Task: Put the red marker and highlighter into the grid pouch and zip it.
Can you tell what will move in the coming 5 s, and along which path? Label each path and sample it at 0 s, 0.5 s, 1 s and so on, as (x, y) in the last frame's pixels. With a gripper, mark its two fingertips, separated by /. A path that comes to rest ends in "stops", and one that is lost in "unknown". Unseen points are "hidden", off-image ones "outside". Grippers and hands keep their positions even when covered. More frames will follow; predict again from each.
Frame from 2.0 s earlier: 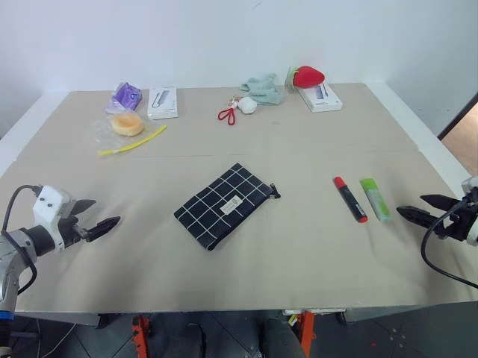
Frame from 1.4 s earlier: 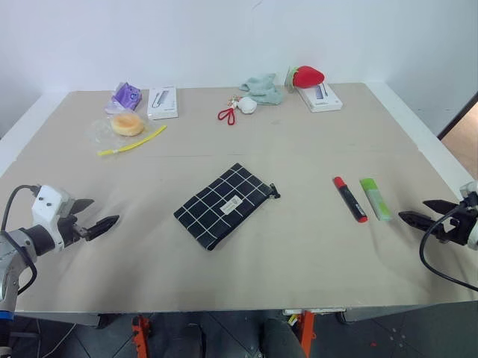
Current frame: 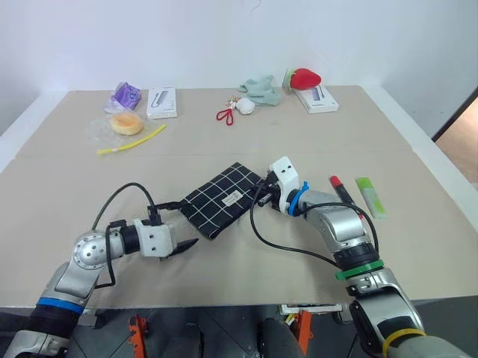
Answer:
black grid pouch: (223, 201) (222, 200) (221, 198) (222, 194) (224, 193) (226, 193) (228, 194) (226, 192) (223, 195) (220, 196) (226, 191)
left gripper: (191, 202)/(199, 239) (214, 199)/(212, 228) (226, 207)/(223, 213) (229, 207)/(227, 211) stops
right gripper: (252, 183)/(250, 187) (251, 184)/(249, 188) (251, 184)/(249, 188) (257, 182)/(251, 188) (284, 173)/(261, 186) (286, 184)/(269, 201) (270, 204)/(267, 207) (259, 207)/(257, 210) (243, 219)/(240, 222) (238, 219)/(236, 223) (256, 208)/(252, 213)

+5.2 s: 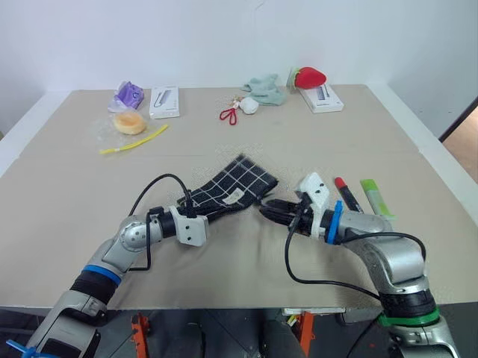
black grid pouch: (228, 189) (229, 192) (230, 192) (231, 193) (232, 195) (234, 195) (235, 194) (237, 195) (236, 194) (236, 190) (242, 186)
left gripper: (228, 207)/(227, 210) (229, 207)/(229, 211) (231, 208)/(230, 212) (234, 211)/(234, 214) (236, 213)/(236, 216) (239, 214)/(238, 217) (241, 214)/(241, 217) (243, 212)/(242, 215) (240, 211)/(239, 214) (239, 204)/(239, 207) (243, 193)/(243, 196)
right gripper: (264, 203)/(259, 210) (278, 195)/(272, 203) (273, 196)/(272, 199) (265, 194)/(264, 197) (266, 192)/(265, 195) (266, 191)/(265, 194) (259, 192)/(256, 199) (256, 193)/(250, 206) (267, 198)/(264, 205) (311, 195)/(302, 201) (356, 188)/(332, 197)

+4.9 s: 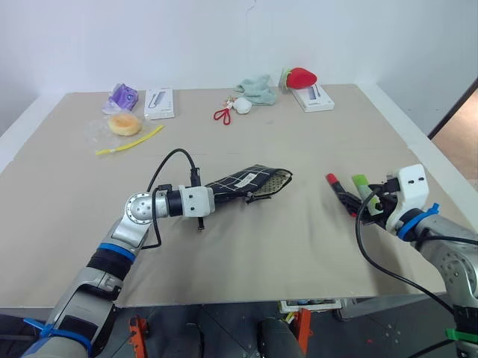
black grid pouch: (242, 186) (245, 186) (249, 186) (255, 188) (262, 190) (264, 188) (262, 184) (264, 185) (265, 184) (268, 186) (269, 186)
red and black marker: (344, 197) (331, 187) (315, 175) hidden hidden hidden hidden hidden hidden hidden hidden
green highlighter: (369, 196) (369, 196) (369, 196) hidden hidden (370, 196) (374, 196) (386, 197) (341, 174) (293, 188) hidden
left gripper: (243, 193)/(243, 196) (244, 193)/(244, 196) (245, 193)/(245, 196) (249, 194)/(249, 197) (256, 194)/(256, 197) (256, 192)/(256, 195) (250, 189)/(250, 192) (252, 189)/(252, 192) (253, 189)/(253, 192) (256, 191)/(256, 194) (257, 192)/(257, 195)
right gripper: (360, 186)/(337, 194) (344, 182)/(328, 192) (329, 175)/(322, 187) (302, 185)/(299, 196) (275, 184)/(274, 197) (300, 174)/(295, 193) (368, 179)/(364, 182) (391, 203)/(379, 207) (355, 173)/(349, 186) (297, 180)/(297, 196) (284, 176)/(283, 204)

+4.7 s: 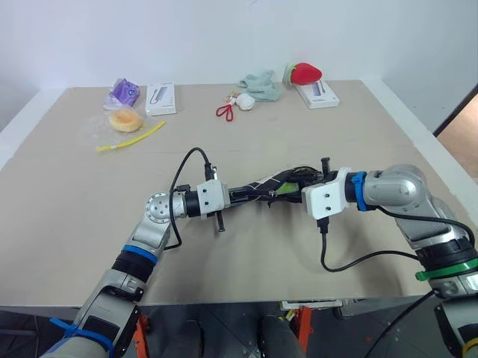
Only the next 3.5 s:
black grid pouch: (269, 186) (268, 186) (268, 186) (269, 186) (269, 186) (270, 187) (263, 195) (253, 204)
left gripper: (257, 192)/(257, 195) (257, 193)/(257, 196) (257, 193)/(257, 196) (257, 193)/(257, 196) (258, 192)/(258, 195) (258, 193)/(258, 196) (254, 196)/(256, 213) (244, 196)/(252, 231)
right gripper: (278, 181)/(278, 198) (287, 173)/(287, 208) (287, 186)/(287, 205) (283, 186)/(283, 208) (284, 189)/(284, 205) (324, 184)/(323, 187) (351, 165)/(340, 183) (356, 155)/(334, 181)

